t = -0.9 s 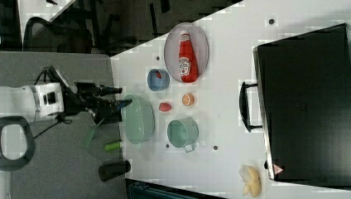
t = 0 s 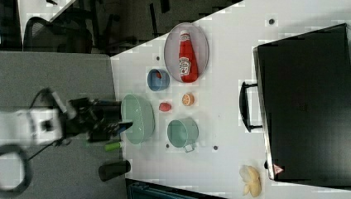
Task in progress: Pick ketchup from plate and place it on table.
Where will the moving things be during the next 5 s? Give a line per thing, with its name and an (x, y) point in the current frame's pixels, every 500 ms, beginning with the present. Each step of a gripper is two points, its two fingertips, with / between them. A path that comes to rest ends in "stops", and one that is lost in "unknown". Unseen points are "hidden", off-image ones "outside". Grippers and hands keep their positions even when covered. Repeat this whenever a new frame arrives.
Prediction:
red ketchup bottle: (188, 59) (188, 59) (188, 59) (188, 58) (188, 55) (183, 53) (173, 52) (164, 52) (136, 54) (148, 79) (184, 112)
black two-finger gripper: (122, 103)/(133, 124) (147, 92)/(160, 107) (169, 80)/(181, 89) (184, 70)/(191, 72) (189, 62)/(197, 63) (187, 59)/(194, 60) (178, 60)/(185, 61) (169, 61)/(177, 62) (145, 65)/(152, 66) (156, 90)/(164, 91) (189, 121)/(197, 124)

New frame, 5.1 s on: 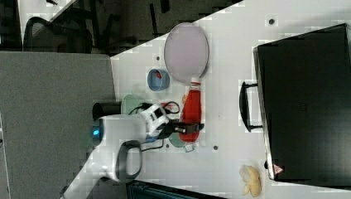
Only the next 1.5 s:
red ketchup bottle: (191, 113) (200, 114) (209, 115) (215, 116)
black two-finger gripper: (196, 124)/(204, 126) (183, 116)/(194, 123) (169, 109)/(184, 119) (159, 104)/(177, 117)

